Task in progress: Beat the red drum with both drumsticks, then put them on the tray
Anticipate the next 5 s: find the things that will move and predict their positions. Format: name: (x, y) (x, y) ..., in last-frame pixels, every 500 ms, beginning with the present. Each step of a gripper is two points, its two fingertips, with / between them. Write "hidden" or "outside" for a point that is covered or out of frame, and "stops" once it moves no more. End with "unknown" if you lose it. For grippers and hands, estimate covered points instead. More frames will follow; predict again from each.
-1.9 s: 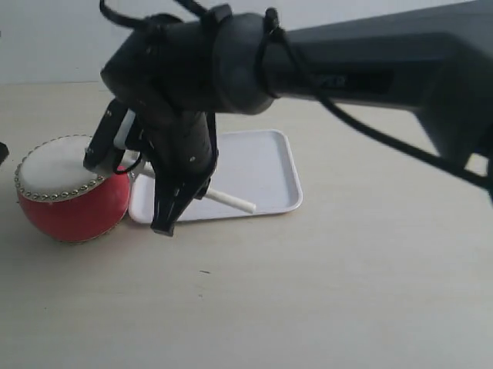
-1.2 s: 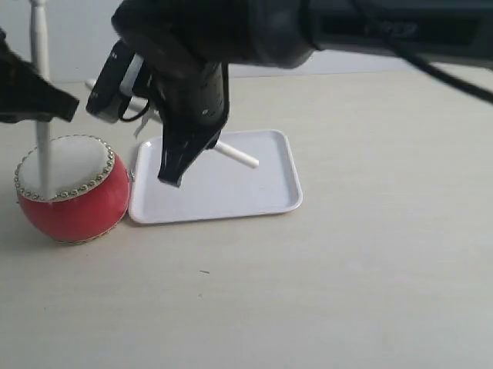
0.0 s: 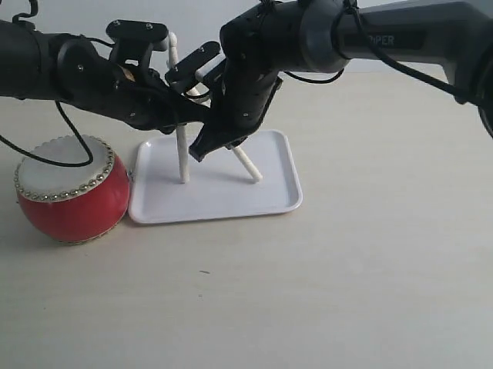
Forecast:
white wooden drumstick: (179, 108) (182, 141) (186, 174) (180, 173) stops
white wooden drumstick: (224, 134) (225, 146) (226, 158) stops
robot's left gripper: (180, 119)/(191, 120) (185, 166)/(195, 169) (188, 170)/(198, 173) (175, 167)/(213, 179) (170, 112)/(203, 120) (144, 54)/(145, 54) outside outside outside outside outside
robot's right gripper: (223, 149)/(230, 143) (230, 172)/(236, 166) (232, 178)/(243, 166) (238, 186)/(257, 166) (258, 140)/(259, 139) (256, 60)/(257, 60) outside outside outside outside (487, 229)/(487, 229)

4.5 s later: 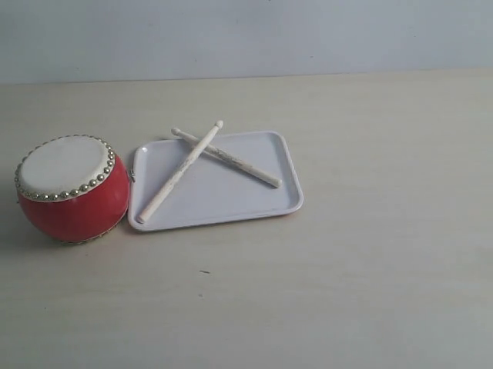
robot's right gripper: outside (487, 229)/(487, 229) (479, 239)/(479, 238) stops

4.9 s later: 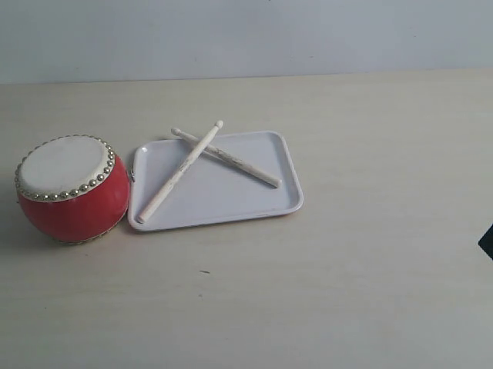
robot's right gripper: (479, 239)/(479, 238) (479, 239)/(479, 239) (484, 234)/(484, 234) (467, 269)/(467, 269) outside outside stops

